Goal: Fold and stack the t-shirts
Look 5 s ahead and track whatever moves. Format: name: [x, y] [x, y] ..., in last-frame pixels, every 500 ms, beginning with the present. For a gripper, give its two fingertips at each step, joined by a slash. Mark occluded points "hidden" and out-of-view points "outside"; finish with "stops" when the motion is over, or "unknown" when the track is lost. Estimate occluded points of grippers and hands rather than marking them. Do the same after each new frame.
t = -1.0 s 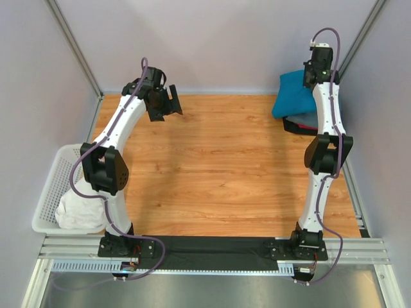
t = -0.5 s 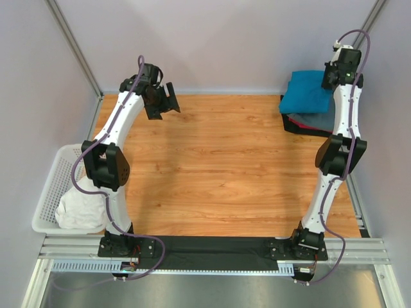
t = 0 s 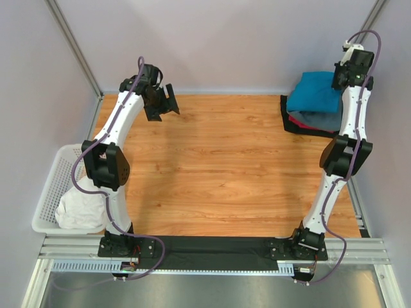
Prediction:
folded blue t-shirt: [315, 92] [313, 99] [313, 103] [313, 103] [311, 103] [311, 103] [311, 103] [313, 100] [319, 97] [319, 100] [319, 102]
robot's right gripper: [338, 84]/[338, 84] [335, 97]/[338, 97] [324, 82]/[348, 83] [278, 89]/[299, 92] [328, 109]/[339, 125] [324, 113]/[332, 129] [324, 120]/[329, 129] [331, 119]/[331, 119] [349, 101]/[349, 101] [347, 109]/[347, 109] [325, 109]/[339, 118]

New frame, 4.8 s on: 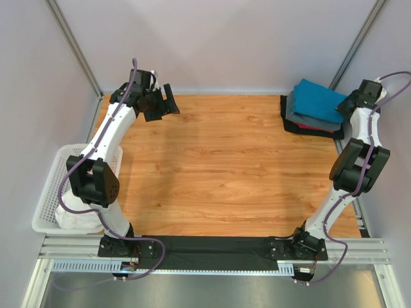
robot's left gripper: [162, 118]/[179, 112] [164, 117]/[180, 112] [164, 115]/[181, 111] [165, 115]/[181, 111] [165, 115]/[181, 111] [165, 115]/[182, 111] [166, 115]/[182, 111] [159, 102]/[176, 98] [139, 117]/[160, 114] [128, 155]/[149, 151] [123, 164]/[144, 160]
robot's right gripper: [339, 111]/[346, 117] [299, 82]/[319, 87] [290, 99]/[308, 99] [295, 107]/[305, 106] [295, 111]/[295, 111] [293, 114]/[293, 114] [283, 115]/[296, 112] [319, 73]/[346, 78] [304, 128]/[325, 140] [290, 149]/[308, 161] [289, 150]/[307, 161]

